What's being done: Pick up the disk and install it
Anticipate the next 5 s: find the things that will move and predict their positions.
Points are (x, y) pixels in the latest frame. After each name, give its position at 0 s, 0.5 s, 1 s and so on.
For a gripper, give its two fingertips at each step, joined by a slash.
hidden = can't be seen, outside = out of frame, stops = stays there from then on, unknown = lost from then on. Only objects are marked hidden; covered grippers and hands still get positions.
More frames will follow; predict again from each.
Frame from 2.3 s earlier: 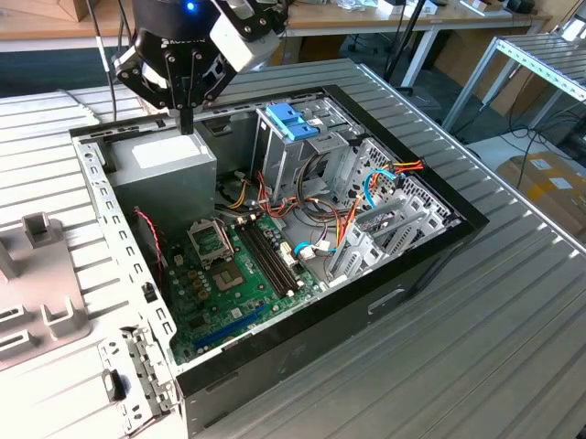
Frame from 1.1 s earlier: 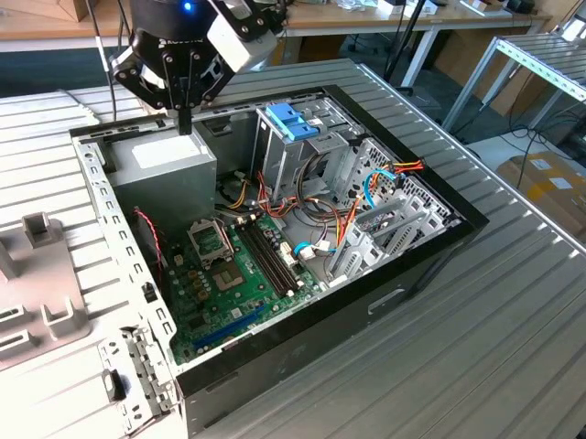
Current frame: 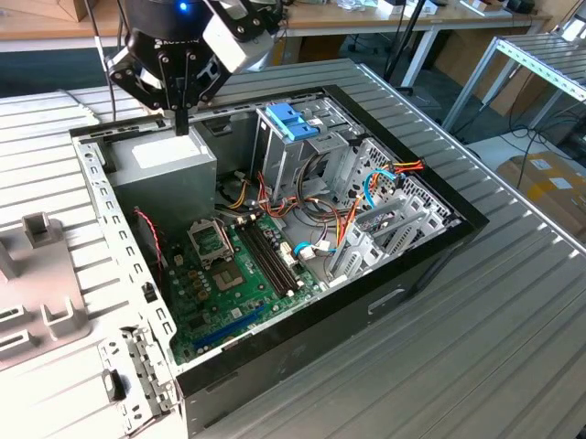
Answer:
gripper: (181, 134)/(180, 134) (180, 134)/(179, 135) (179, 135)/(178, 135) (178, 135)/(177, 135) (177, 135)/(176, 135) (175, 135)/(175, 135) (174, 136)/(173, 136) (172, 136)/(171, 136) (170, 137)/(169, 137) stops

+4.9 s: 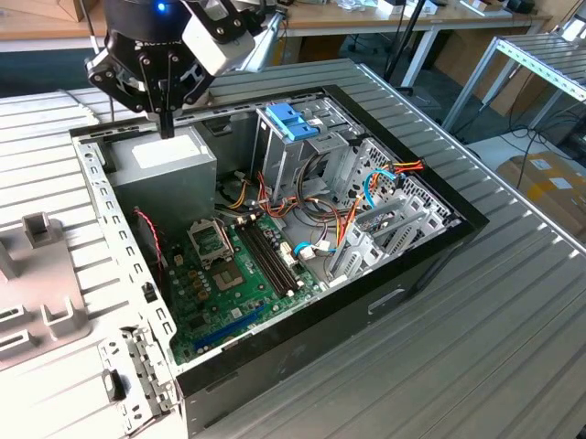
gripper: (166, 137)/(166, 137) (164, 138)/(163, 138) (162, 138)/(162, 138) (160, 139)/(160, 139) (158, 139)/(157, 139) (156, 139)/(155, 140) (154, 140)/(153, 140) (152, 140)/(151, 140) (149, 141)/(149, 141) (146, 141)/(146, 142) (141, 142)/(141, 143)

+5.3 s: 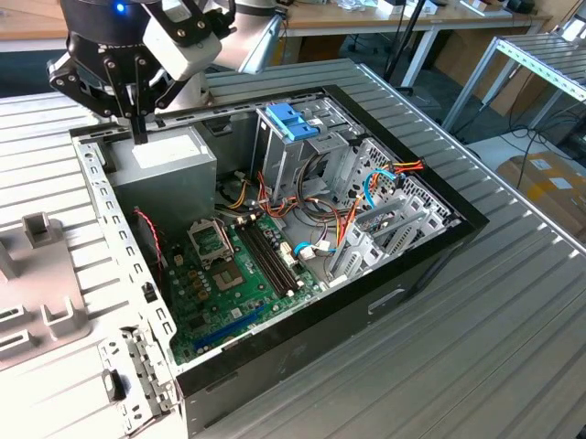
gripper: (140, 143)/(139, 143) (137, 143)/(136, 144) (133, 144)/(133, 144) (130, 145)/(129, 145) (126, 146)/(126, 146) (122, 147)/(122, 147) (119, 147)/(118, 147) (116, 148)/(115, 148) (112, 149)/(111, 149) (108, 150)/(107, 150) (103, 151)/(103, 151)

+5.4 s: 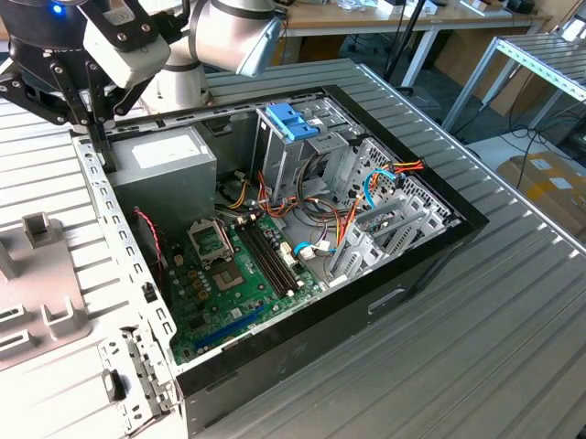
gripper: (101, 151)/(100, 151) (97, 152)/(96, 152) (93, 153)/(92, 153) (89, 154)/(88, 154) (85, 154)/(84, 155) (80, 156)/(79, 156) (75, 157)/(74, 157) (71, 157)/(71, 157) (68, 158)/(68, 158) (63, 159)/(63, 159) (59, 160)/(58, 160)

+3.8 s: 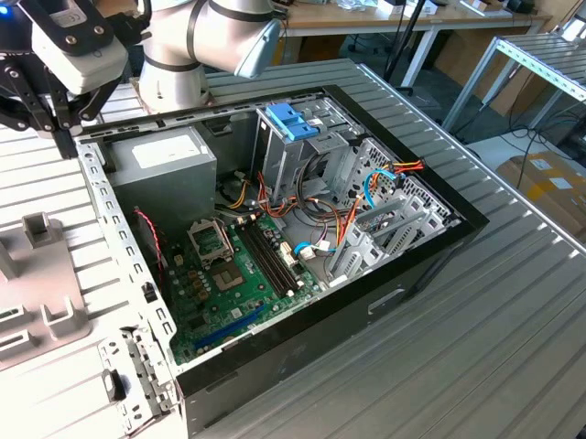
gripper: (69, 158)/(69, 158) (66, 159)/(65, 159) (61, 160)/(60, 160) (56, 161)/(56, 161) (51, 162)/(51, 162) (48, 162)/(47, 163) (44, 163)/(43, 163) (42, 164)/(41, 164) (39, 164)/(39, 164) (37, 165)/(36, 165) (34, 165)/(33, 166)

